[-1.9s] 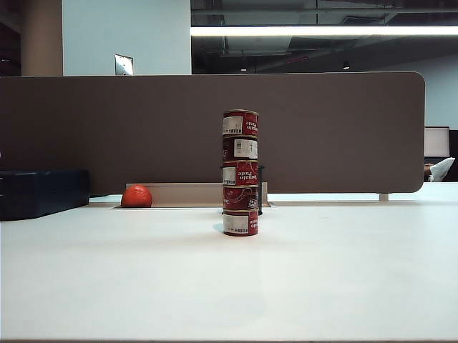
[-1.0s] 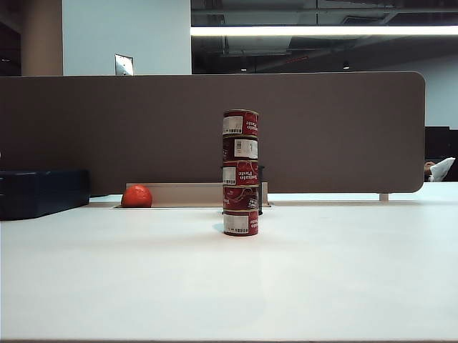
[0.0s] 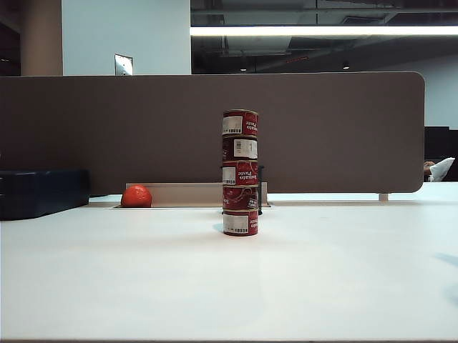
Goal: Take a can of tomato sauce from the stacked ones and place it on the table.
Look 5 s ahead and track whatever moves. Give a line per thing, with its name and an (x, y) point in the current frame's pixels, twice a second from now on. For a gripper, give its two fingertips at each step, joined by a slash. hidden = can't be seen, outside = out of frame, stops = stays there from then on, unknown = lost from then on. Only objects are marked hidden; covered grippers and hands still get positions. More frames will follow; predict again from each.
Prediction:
red tomato paste can: (240, 123) (240, 123) (240, 123) (240, 123) (240, 123) (240, 123) (240, 123) (242, 122) (241, 121) (240, 117) (238, 100)
robot's right gripper: outside outside (238, 10)/(278, 49) (225, 70)/(265, 99) (221, 97)/(261, 121) (216, 105)/(257, 128) (216, 120)/(257, 141) (217, 121)/(254, 140) (223, 121)/(248, 133) (223, 121)/(248, 133) (220, 99)/(244, 113)

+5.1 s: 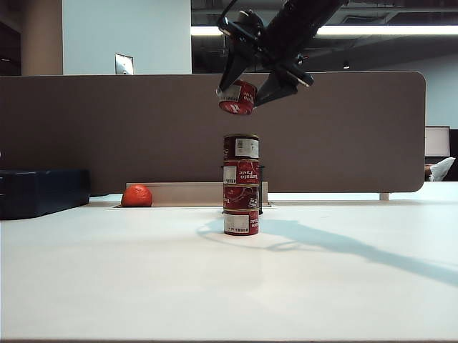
red tomato paste can: (238, 97) (257, 66) (303, 62) (329, 39) (360, 91) (392, 160) (413, 204) (429, 232) (429, 232) (436, 244) (440, 248)
robot's right gripper: (220, 94)/(244, 108) (235, 61)/(259, 76) (281, 62)/(308, 74) (305, 36)/(333, 47) (336, 59)/(368, 69) (363, 157)/(399, 164) (382, 200)/(420, 206) (400, 225)/(440, 229) (399, 224)/(439, 228) (406, 236)/(447, 239) (396, 244)/outside

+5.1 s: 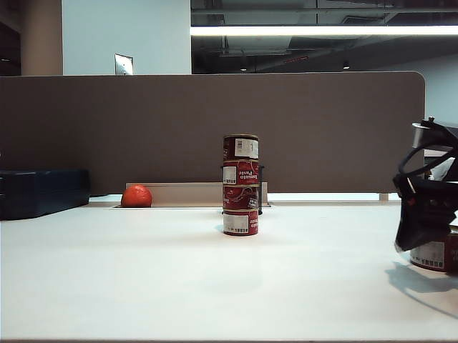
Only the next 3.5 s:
robot's right gripper: (398, 243)/outside (395, 149)/outside outside outside outside outside outside outside

